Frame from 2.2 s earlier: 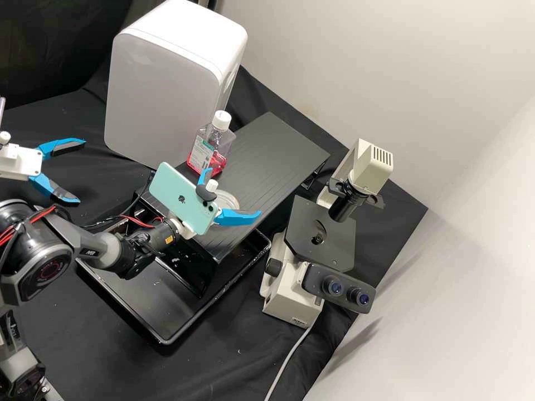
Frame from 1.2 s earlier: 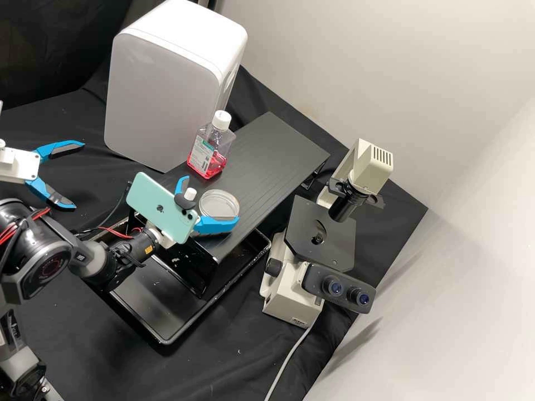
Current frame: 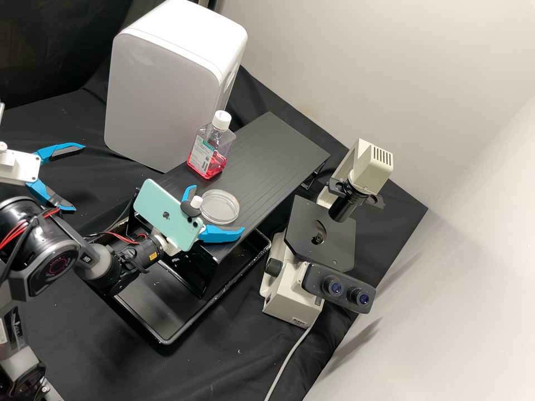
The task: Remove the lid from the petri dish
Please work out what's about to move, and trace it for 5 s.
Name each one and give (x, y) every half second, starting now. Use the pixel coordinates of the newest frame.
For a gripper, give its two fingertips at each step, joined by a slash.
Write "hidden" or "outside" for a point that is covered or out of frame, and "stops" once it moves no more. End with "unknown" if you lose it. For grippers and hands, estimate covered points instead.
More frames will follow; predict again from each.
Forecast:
right gripper: (196, 185)/(244, 228) (200, 183)/(249, 226) (202, 181)/(250, 224) (203, 181)/(251, 224) (203, 182)/(251, 226) (204, 183)/(250, 226) (207, 185)/(249, 224) (213, 188)/(248, 220) stops

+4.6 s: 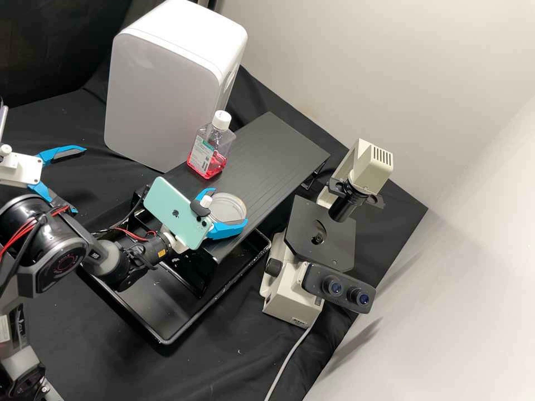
right gripper: (215, 189)/(247, 220) (217, 190)/(248, 223) (217, 189)/(248, 222) (215, 188)/(246, 221) (207, 189)/(240, 221) (206, 187)/(241, 222) (204, 184)/(245, 225) (203, 181)/(248, 228) (203, 181)/(248, 227) (203, 181)/(246, 225) (208, 184)/(244, 220)

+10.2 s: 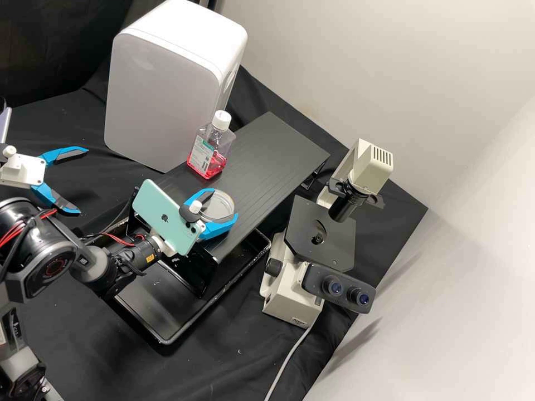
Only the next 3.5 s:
right gripper: (214, 190)/(237, 214) (207, 185)/(241, 219) (202, 182)/(244, 225) (195, 179)/(242, 222) (190, 177)/(239, 219) stops

